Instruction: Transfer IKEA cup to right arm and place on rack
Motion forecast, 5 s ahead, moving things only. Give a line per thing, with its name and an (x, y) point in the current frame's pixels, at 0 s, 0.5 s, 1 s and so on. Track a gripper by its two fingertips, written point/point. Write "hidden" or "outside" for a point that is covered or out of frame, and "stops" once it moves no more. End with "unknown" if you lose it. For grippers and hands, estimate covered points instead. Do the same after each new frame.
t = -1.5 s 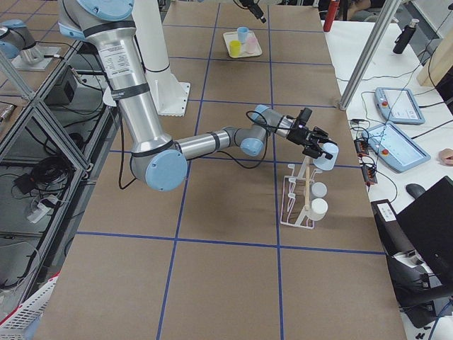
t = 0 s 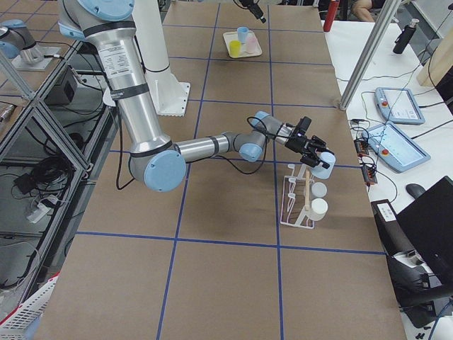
light blue cup: (323, 165) (321, 169) (319, 172) stops
robot's left gripper: (260, 19)/(266, 22) (260, 19)/(266, 23) (260, 19)/(265, 23) (260, 19)/(265, 23) (260, 17)/(266, 20) (259, 9)/(264, 15) (248, 10)/(250, 17) (247, 5)/(247, 12) (247, 11)/(248, 17) (247, 16)/(249, 21) (245, 20)/(246, 25)
robot's right gripper: (333, 157)/(329, 167) (330, 157)/(327, 167) (329, 157)/(325, 168) (329, 152)/(323, 167) (333, 135)/(328, 151) (329, 108)/(326, 126) (315, 95)/(314, 114) (299, 83)/(297, 103) (289, 79)/(286, 98) stops

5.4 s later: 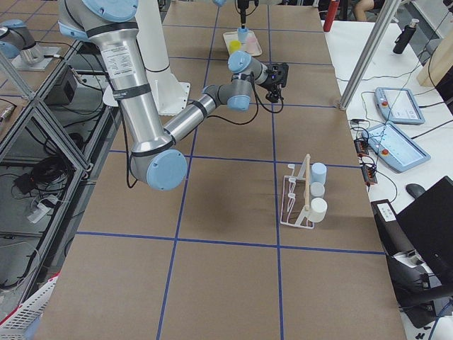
light blue cup: (243, 34) (242, 34) (242, 35) (246, 25) (252, 18) (267, 17) (282, 17) (280, 20) (276, 23) (272, 26) (272, 31)
robot's left gripper: (243, 23)/(243, 29) (241, 26)/(241, 32) (241, 30)/(241, 32) (242, 27)/(242, 27) (250, 11)/(251, 11) (268, 2)/(268, 2) (281, 12)/(281, 12) (281, 30)/(281, 30) (275, 39)/(275, 38) (267, 34)/(268, 33) (269, 36)/(269, 36)
robot's right gripper: (285, 79)/(282, 98) (285, 80)/(282, 99) (285, 80)/(282, 99) (284, 81)/(281, 100) (281, 79)/(279, 98) (278, 77)/(275, 97) (278, 75)/(275, 94) (278, 64)/(273, 84) (278, 51)/(271, 71) (279, 35)/(271, 55) (278, 30)/(271, 50)

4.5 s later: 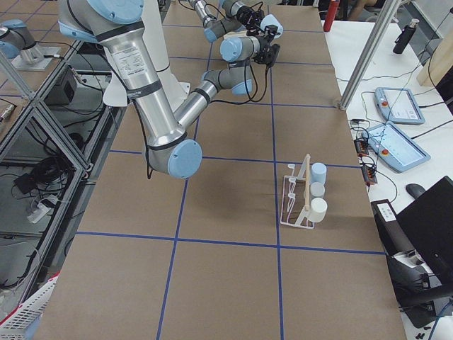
light blue cup: (272, 26) (272, 31) (273, 35) (273, 40) (271, 40) (270, 41) (268, 41) (267, 42) (267, 41) (272, 41) (286, 61)
robot's left gripper: (267, 34)/(268, 33) (269, 37)/(269, 36) (267, 44)/(267, 43) (266, 44)/(267, 44) (264, 45)/(265, 45) (263, 45)/(263, 45) (260, 48)/(260, 47) (259, 49)/(259, 48) (258, 49)/(259, 47) (253, 51)/(261, 36) (252, 52)/(261, 33)
robot's right gripper: (279, 34)/(271, 55) (278, 30)/(271, 50) (276, 31)/(269, 51) (275, 32)/(267, 52) (275, 32)/(268, 52) (275, 33)/(268, 53) (275, 33)/(268, 53) (274, 33)/(267, 52) (275, 35)/(269, 51) (281, 38)/(275, 52) (289, 40)/(283, 55)

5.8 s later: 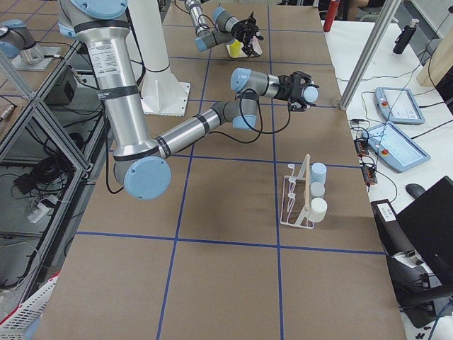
light blue cup: (309, 93) (313, 128) (301, 156) (292, 174) (289, 177) (291, 179) (294, 180) (296, 182) (296, 185) (297, 188) (296, 191)
robot's left gripper: (259, 56)/(263, 41) (266, 47)/(270, 36) (273, 37)/(277, 31) (276, 26)/(280, 27) (277, 14)/(280, 19) stops
robot's right gripper: (317, 87)/(314, 103) (325, 122)/(321, 137) (315, 154)/(310, 167) (306, 168)/(301, 181) (301, 171)/(296, 183) (304, 174)/(300, 186) (308, 172)/(304, 184) (308, 176)/(305, 188) (309, 180)/(305, 192) (309, 181)/(305, 193) (308, 184)/(304, 196)

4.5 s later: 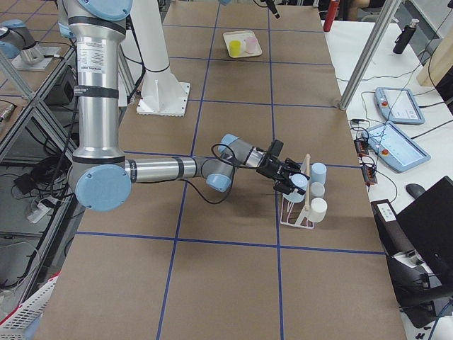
light blue cup: (297, 188) (296, 191) (295, 193) (294, 196) (290, 201) stops
robot's left gripper: (276, 11)/(279, 18) (276, 11)/(279, 18) (276, 11)/(279, 18) (276, 11)/(279, 18) (276, 11)/(279, 18) (276, 11)/(279, 18) (276, 11)/(279, 18) (268, 14)/(270, 21) (254, 15)/(256, 21) (245, 19)/(247, 25) (251, 25)/(253, 31)
robot's right gripper: (309, 181)/(305, 193) (308, 184)/(304, 196) (308, 186)/(304, 199) (308, 188)/(304, 200) (307, 192)/(303, 205) (306, 189)/(300, 206) (310, 176)/(306, 194) (313, 150)/(311, 170) (309, 123)/(307, 144) (306, 98)/(303, 120) (298, 85)/(295, 106)

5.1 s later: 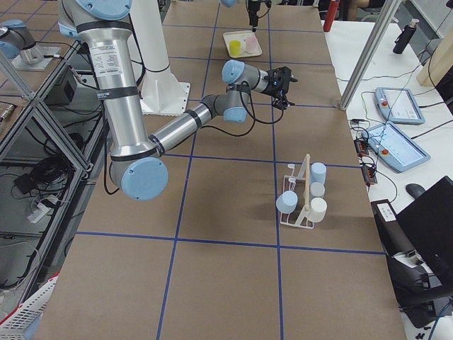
pink cup: (251, 45) (251, 45) (251, 45) (250, 45) (249, 45) (257, 33) (265, 23) (276, 26) (284, 30) (280, 35) (273, 38)
robot's left gripper: (251, 26)/(254, 32) (251, 29)/(254, 36) (249, 34)/(251, 40) (248, 37)/(249, 42) (247, 40)/(248, 42) (251, 34)/(251, 34) (265, 17)/(265, 17) (278, 17)/(278, 17) (280, 31)/(280, 31) (276, 35)/(276, 35) (267, 40)/(268, 39)
robot's right gripper: (296, 83)/(294, 104) (292, 79)/(289, 100) (290, 80)/(288, 100) (290, 80)/(287, 101) (289, 82)/(287, 102) (289, 82)/(286, 103) (286, 79)/(283, 100) (281, 75)/(277, 95) (279, 67)/(274, 87) (277, 53)/(270, 72) (271, 41)/(264, 59)

